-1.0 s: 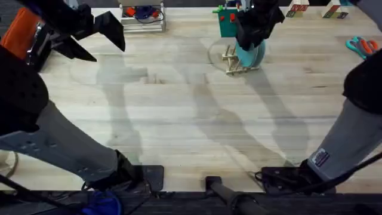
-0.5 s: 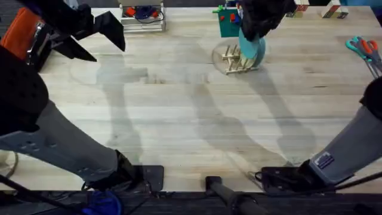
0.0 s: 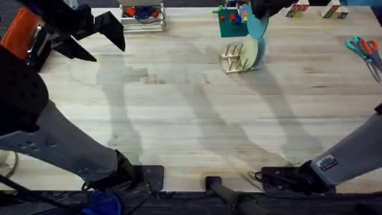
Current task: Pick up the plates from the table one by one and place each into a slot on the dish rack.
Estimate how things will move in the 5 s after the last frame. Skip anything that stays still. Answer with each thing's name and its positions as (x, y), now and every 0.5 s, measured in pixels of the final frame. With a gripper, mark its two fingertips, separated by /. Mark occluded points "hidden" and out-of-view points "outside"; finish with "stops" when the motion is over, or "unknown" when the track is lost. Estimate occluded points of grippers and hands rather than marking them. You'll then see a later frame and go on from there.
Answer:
teal plate: (257, 20) (259, 21) (261, 22) (259, 24) (258, 26) (256, 28) (254, 32) (250, 37) (247, 43) (243, 51) (241, 53)
robot's right gripper: (264, 15)/(264, 15) (267, 16)/(267, 16) (267, 16)/(267, 16) (267, 17)/(268, 17) (267, 17)/(267, 17) (262, 24)/(262, 24) (259, 28)/(259, 28) (256, 32)/(256, 32) (250, 40)/(250, 40) (246, 47)/(246, 47) (244, 48)/(247, 47)

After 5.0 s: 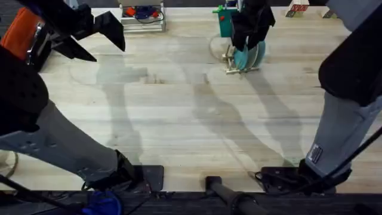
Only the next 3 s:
robot's right gripper: (244, 48)/(247, 47) (243, 49)/(248, 48) (251, 27)/(259, 25) (243, 2)/outside outside (306, 5)/(349, 10) (299, 23)/(341, 24)

